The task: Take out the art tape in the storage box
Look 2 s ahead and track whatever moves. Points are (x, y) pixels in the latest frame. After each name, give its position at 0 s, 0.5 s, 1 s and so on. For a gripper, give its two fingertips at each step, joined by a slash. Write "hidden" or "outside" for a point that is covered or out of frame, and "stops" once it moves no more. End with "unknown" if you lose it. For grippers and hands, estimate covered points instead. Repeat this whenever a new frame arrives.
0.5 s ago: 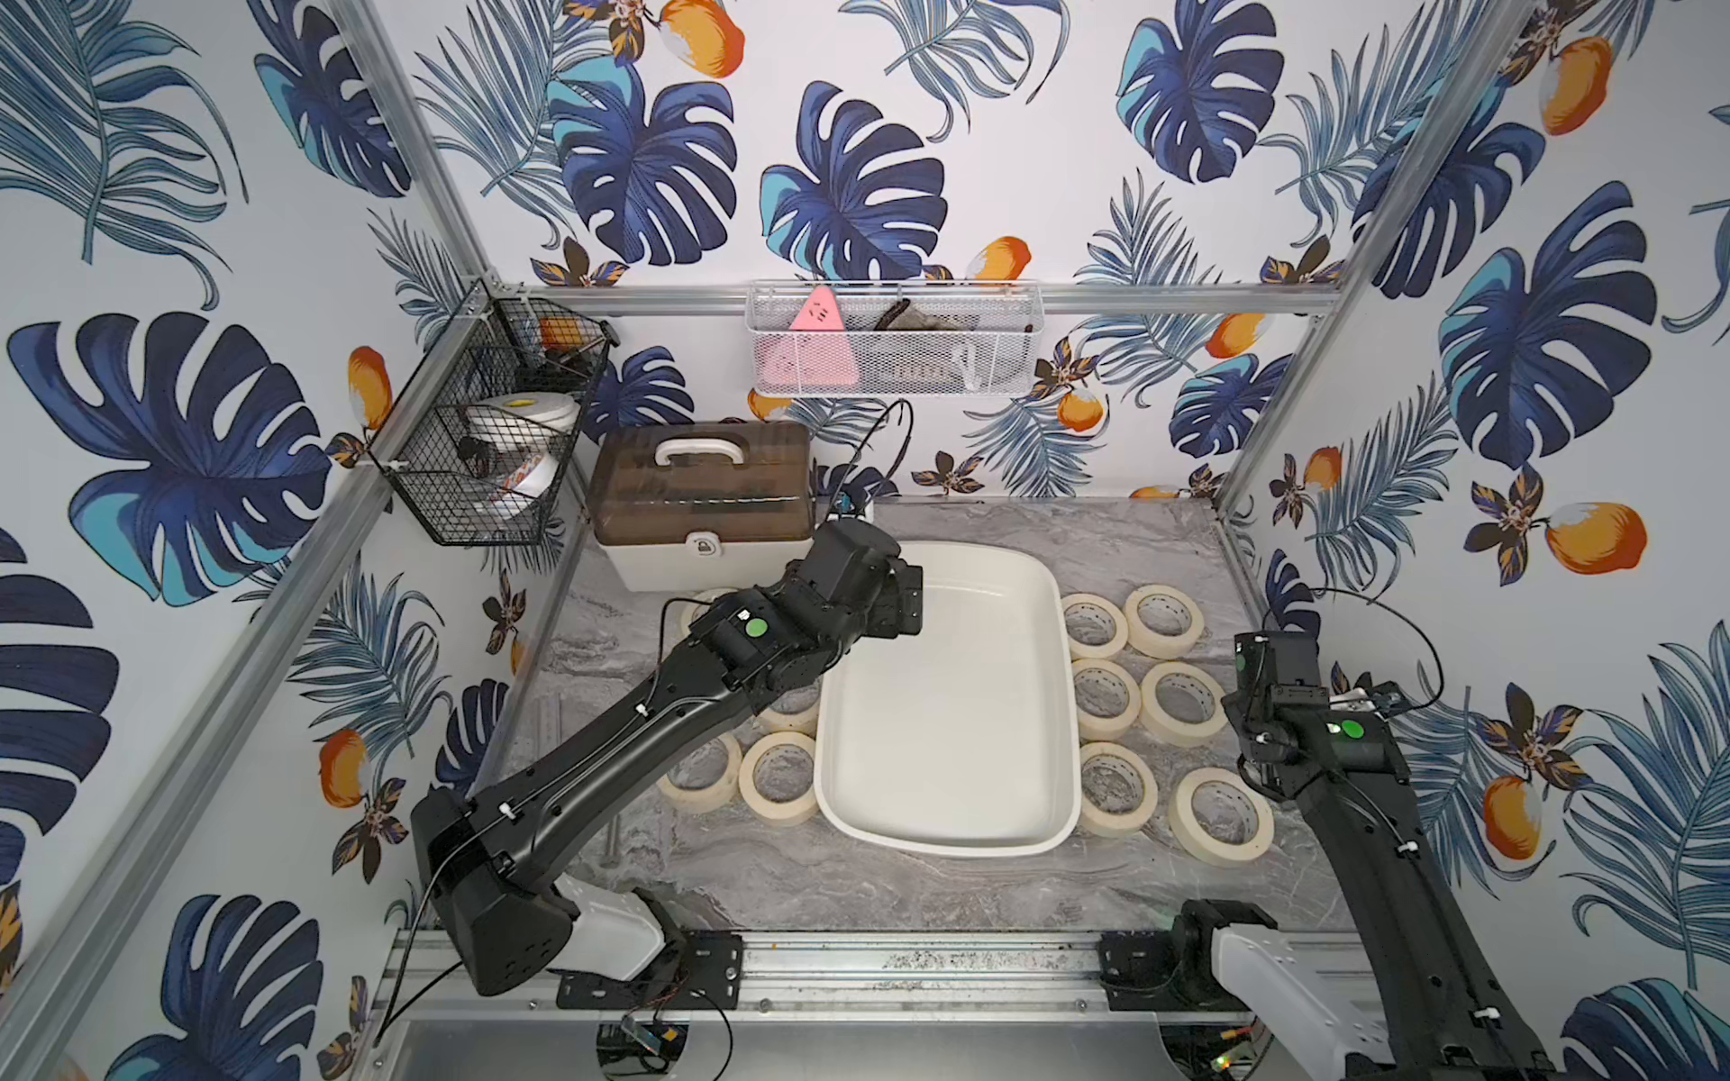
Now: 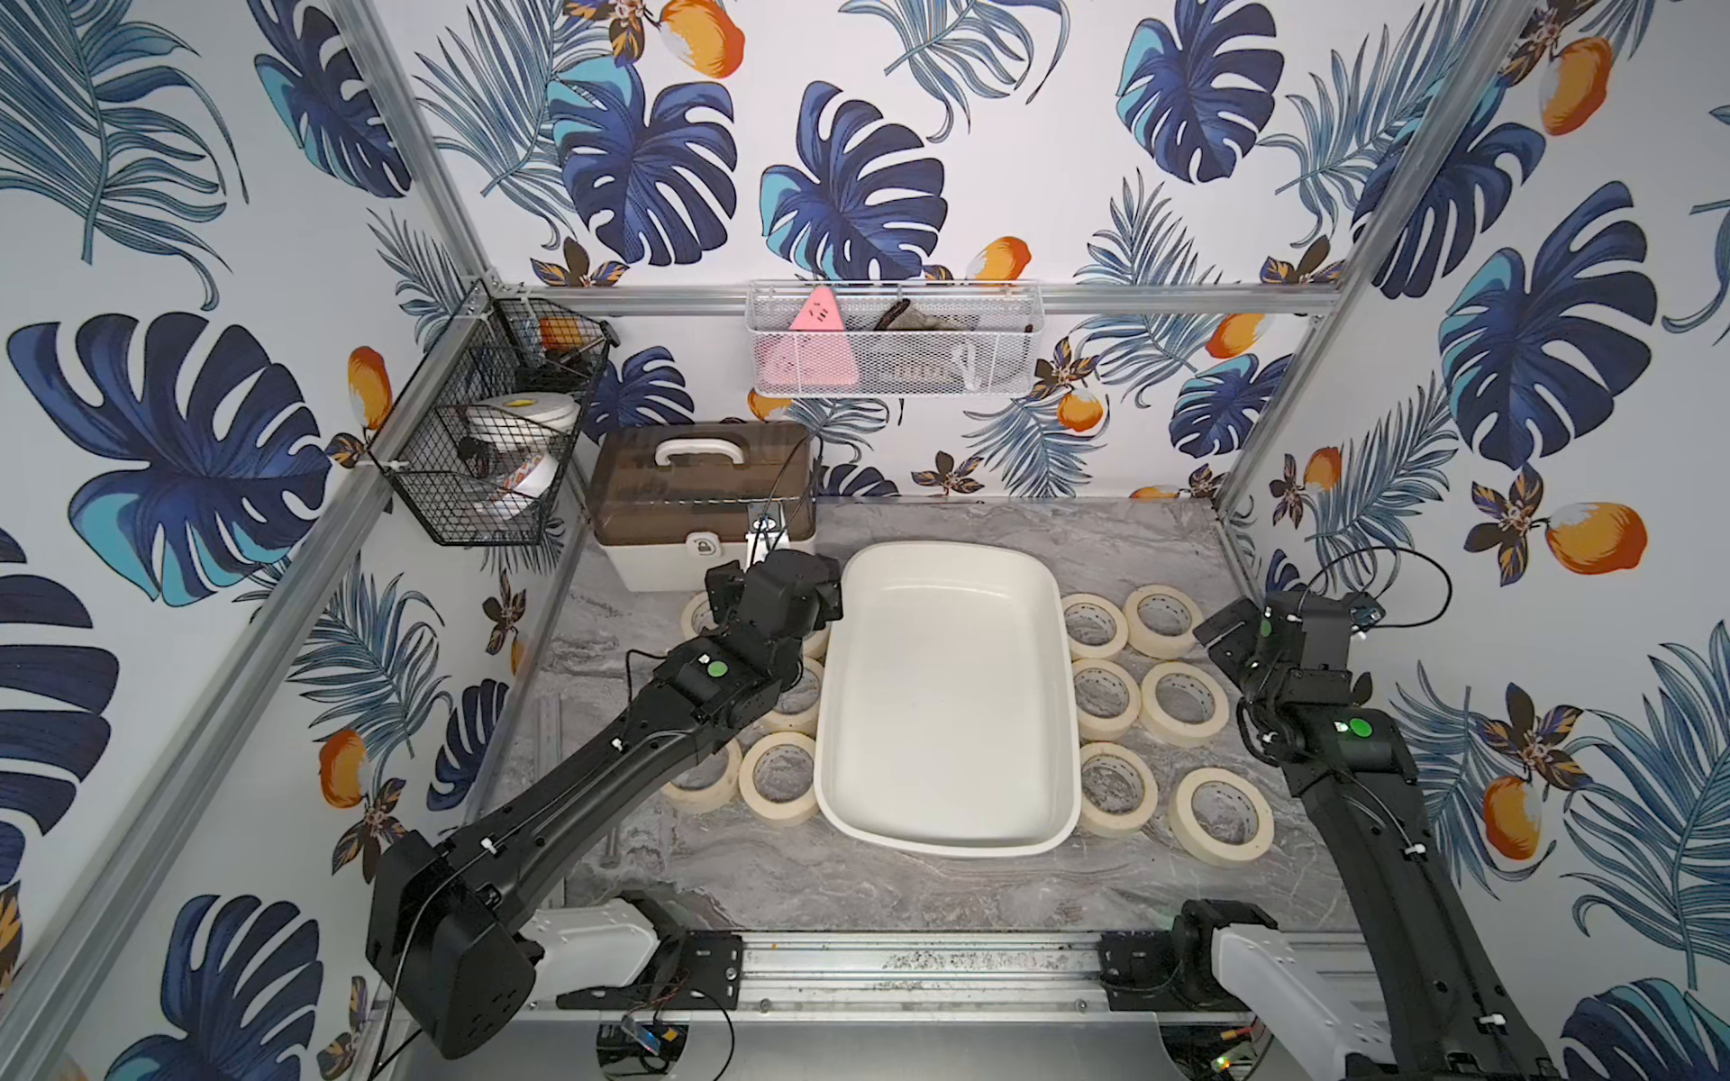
robot's left gripper: (740, 564)/(818, 559) (644, 630)/(715, 615) (649, 655)/(715, 644) (684, 656)/(748, 656) (685, 653)/(749, 653)
robot's right gripper: (1226, 615)/(1282, 675) (1162, 654)/(1229, 685) (1139, 662)/(1203, 685) (1105, 648)/(1167, 660) (1085, 642)/(1147, 648)

